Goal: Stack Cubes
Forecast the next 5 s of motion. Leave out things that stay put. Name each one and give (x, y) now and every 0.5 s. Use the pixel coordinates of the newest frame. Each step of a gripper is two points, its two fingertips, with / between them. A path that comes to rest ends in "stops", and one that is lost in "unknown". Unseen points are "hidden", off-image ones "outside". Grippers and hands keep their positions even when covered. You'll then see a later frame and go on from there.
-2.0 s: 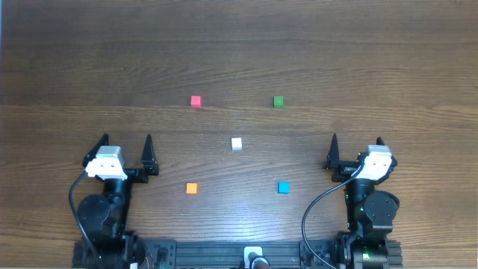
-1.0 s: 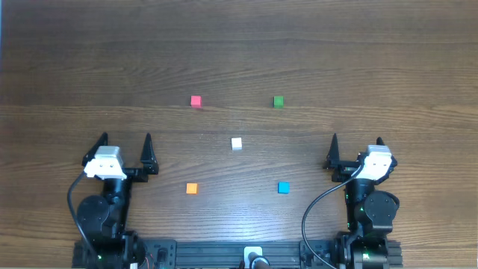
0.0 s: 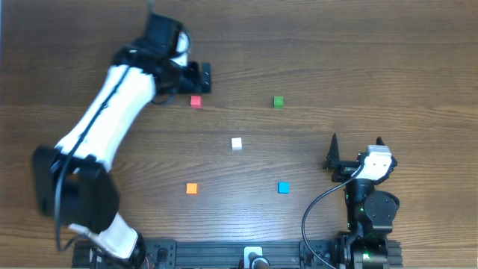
robot's left gripper: (178, 87)/(212, 84) (186, 108)/(216, 106) (185, 105)/(209, 103) (187, 107)/(206, 106) (193, 105)/(200, 105) (211, 118)/(218, 117) (241, 145)/(249, 144) (237, 144)/(245, 143) (236, 148)/(244, 147) (234, 141)/(242, 140) (234, 143)/(241, 142)

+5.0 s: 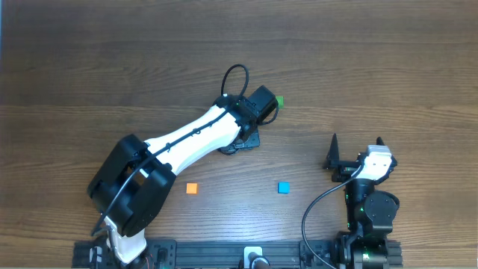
robot's left gripper: (234, 143)/(241, 142) (234, 144)/(241, 142) (234, 144)/(242, 142) (231, 144)/(244, 142) (219, 135)/(255, 129) (187, 169)/(223, 164) (181, 186)/(212, 181) (182, 192)/(211, 188) (183, 191)/(209, 188) (187, 191)/(204, 189) (191, 191)/(200, 190)

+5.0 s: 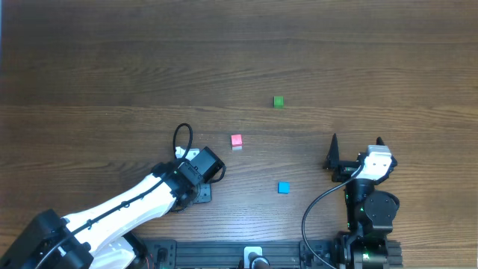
robot's left gripper: (191, 191)/(200, 190) (194, 188)/(202, 187) (220, 140)/(228, 139) (231, 139)/(239, 138) (235, 141)/(243, 139) stops

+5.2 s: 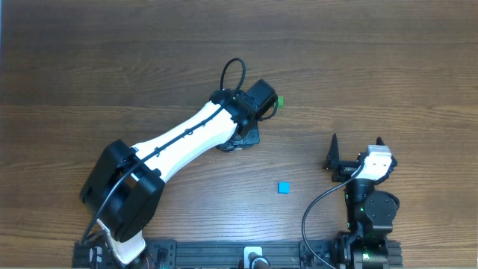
robot's left gripper: (234, 141)/(242, 140) (234, 141)/(242, 140) (231, 141)/(244, 140) (221, 132)/(255, 126) (168, 60)/(207, 46) (97, 111)/(133, 101) (112, 135)/(149, 134) (114, 136)/(152, 137) stops
robot's right gripper: (336, 136)/(376, 139) (336, 136)/(376, 139) (336, 136)/(376, 139) (336, 136)/(376, 139) (336, 136)/(376, 139) (336, 136)/(376, 139) (336, 136)/(376, 139) (336, 136)/(376, 139) (336, 136)/(376, 139) (336, 135)/(377, 138) (340, 126)/(386, 125)

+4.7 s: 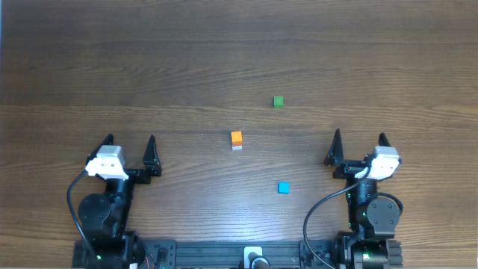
robot's right gripper: (338, 131)/(379, 134) (344, 112)/(393, 108) (271, 92)/(308, 85) (260, 108)/(293, 108) (268, 101)/(301, 103) (268, 104)/(299, 105) (270, 103)/(293, 103) (274, 104)/(288, 104) (277, 104)/(284, 104) (279, 106)/(283, 105) (246, 119)/(251, 118)

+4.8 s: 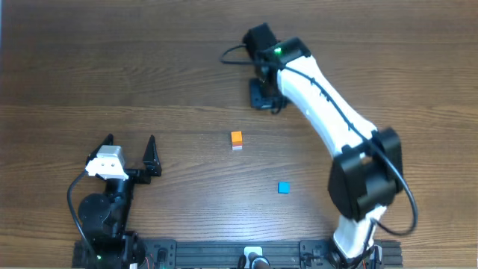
robot's right gripper: (268, 104)/(272, 103) (227, 142)/(232, 141) (233, 137)/(238, 136) (233, 138)/(238, 137) (234, 135)/(239, 135) (234, 135)/(239, 135) (234, 134)/(239, 134) (235, 135)/(240, 135) (220, 137)/(255, 133) (224, 137)/(260, 133) (261, 155)/(301, 153)

